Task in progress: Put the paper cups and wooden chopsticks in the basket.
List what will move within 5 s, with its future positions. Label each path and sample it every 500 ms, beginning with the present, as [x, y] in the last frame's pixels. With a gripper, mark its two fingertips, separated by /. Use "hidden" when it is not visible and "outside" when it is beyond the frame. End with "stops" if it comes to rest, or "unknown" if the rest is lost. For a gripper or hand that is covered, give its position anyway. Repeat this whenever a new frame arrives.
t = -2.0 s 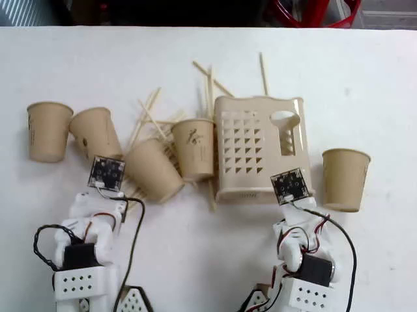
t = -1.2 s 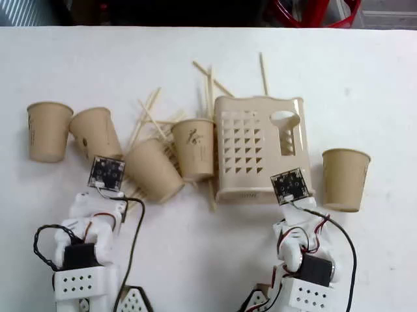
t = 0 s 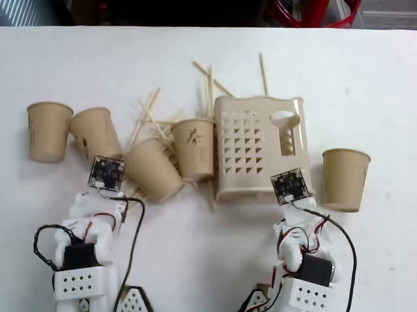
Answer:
beige plastic basket: [263, 149] [263, 149] [263, 149] [263, 149] [263, 149] [263, 149] [263, 149] [263, 149] [263, 149] [265, 144] [280, 122]
right gripper: [286, 207]/[293, 205] [286, 207]/[293, 205] [286, 207]/[293, 205] [286, 207]/[293, 205] [283, 207]/[290, 205] [290, 197]/[307, 190] [301, 157]/[331, 145] [284, 113]/[313, 104] [286, 120]/[313, 113] [292, 120]/[311, 115] [319, 100]/[335, 98]

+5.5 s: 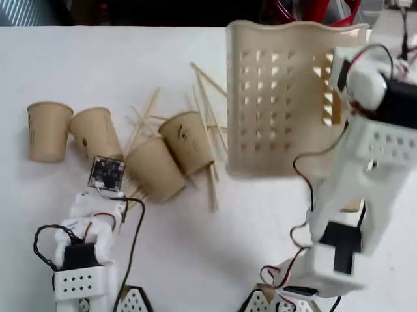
beige plastic basket: [295, 99] [288, 137] [274, 134] [259, 122] [267, 135] [281, 135] [275, 150] [264, 160] [261, 164] stops
brown paper cup: [345, 179] hidden hidden [345, 179] [345, 179] [345, 179] [370, 187] [366, 185] stops
plain brown paper cup: [154, 169] [155, 169] [153, 171] [150, 173] [144, 177] stops
left gripper: [108, 195]/[115, 196] [108, 195]/[115, 196] [108, 195]/[115, 196] [108, 195]/[115, 196] [108, 195]/[115, 196] [108, 195]/[115, 196] [108, 195]/[115, 196] [97, 183]/[110, 184] [68, 153]/[98, 152] [124, 117]/[156, 128] [175, 107]/[200, 122]
right gripper: [345, 81]/[358, 81] [338, 107]/[352, 108] [319, 103]/[335, 104] [296, 93]/[315, 92] [310, 106]/[329, 112] [324, 109]/[356, 117] [325, 120]/[338, 122] [314, 124]/[324, 125] [312, 128]/[321, 129] stops

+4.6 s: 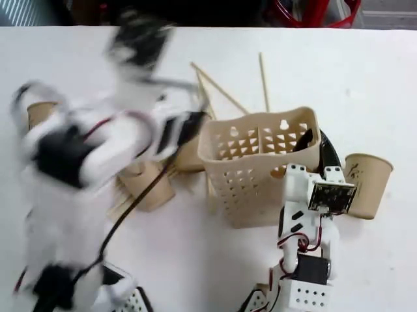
beige plastic basket: [261, 165] [261, 165] [263, 162] [270, 136] [269, 135] [281, 156] stops
brown paper cup: [366, 185] [366, 185] [366, 185] [366, 185] [366, 185] [366, 185] [366, 185] [366, 185] [366, 185] [364, 187] [359, 193]
left gripper: [139, 109]/[171, 123] [184, 106]/[207, 122] [208, 121]/[225, 133] [222, 112]/[229, 117] [220, 112]/[227, 117] [218, 109]/[238, 122] [175, 127]/[191, 137] [132, 145]/[144, 151] [96, 164]/[105, 167] [95, 179]/[103, 181] [100, 181]/[107, 183]
right gripper: [311, 129]/[321, 129] [311, 129]/[321, 129] [310, 132]/[324, 133] [298, 148]/[324, 146] [300, 172]/[313, 170] [313, 155]/[345, 153] [336, 158]/[366, 151] [359, 161]/[386, 149] [374, 165]/[399, 147] [364, 169]/[382, 150] [360, 173]/[371, 159]

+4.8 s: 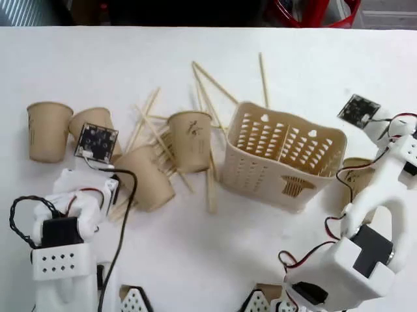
brown paper cup: [360, 189] [356, 198] [356, 197] [356, 196] [355, 192] [354, 187] [354, 184] [354, 179] [365, 162] [413, 140] hidden
right gripper: [359, 171]/[373, 154] [361, 175]/[368, 166] [355, 176]/[364, 163] [349, 177]/[360, 161] [359, 176]/[372, 159] [369, 175]/[385, 157] [375, 176]/[392, 159] [369, 173]/[378, 163] [377, 164]/[384, 157] outside [392, 141]/[400, 135]

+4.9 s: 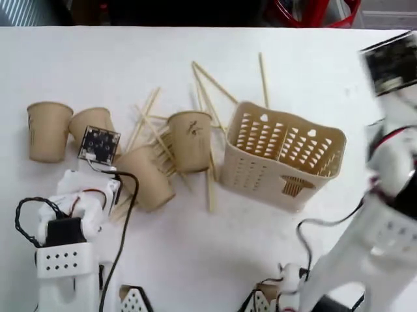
brown paper cup: hidden [349, 99] [343, 113] [338, 127] [333, 140] [332, 145] [332, 149] [329, 147] [325, 143] [325, 139] [331, 124]
right gripper: [401, 146]/[409, 140] [357, 120]/[364, 115] [353, 135]/[359, 130] [348, 150]/[354, 145] [344, 166]/[349, 159] [342, 172]/[346, 165] [339, 178]/[343, 170] [328, 167]/[338, 144] [314, 152]/[333, 111] [306, 133]/[336, 100] [308, 128]/[323, 115]

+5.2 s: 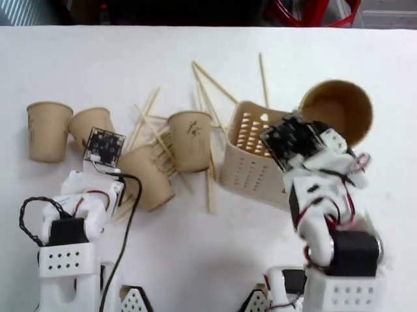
beige plastic basket: [281, 156] [281, 156] [281, 156] [281, 156] [281, 156] [281, 156] [281, 159] [279, 187] [279, 194] stops
brown paper cup: [333, 117] [322, 123] [324, 133] [319, 140] [314, 147] [314, 148] [311, 156] [308, 191] [308, 199] stops
left gripper: [105, 183]/[112, 185] [105, 183]/[112, 185] [105, 183]/[112, 185] [105, 183]/[112, 185] [105, 183]/[112, 185] [78, 177]/[86, 178] [20, 145]/[34, 142] [3, 115]/[20, 108] [18, 110]/[36, 102] [31, 112]/[48, 105] [44, 114]/[52, 111]
right gripper: [310, 129]/[316, 123] [305, 139]/[311, 134] [306, 147]/[313, 141] [305, 143]/[332, 125] [304, 140]/[351, 109] [309, 146]/[348, 126] [305, 175]/[327, 165] [302, 195]/[312, 191] [302, 198]/[309, 194] stops

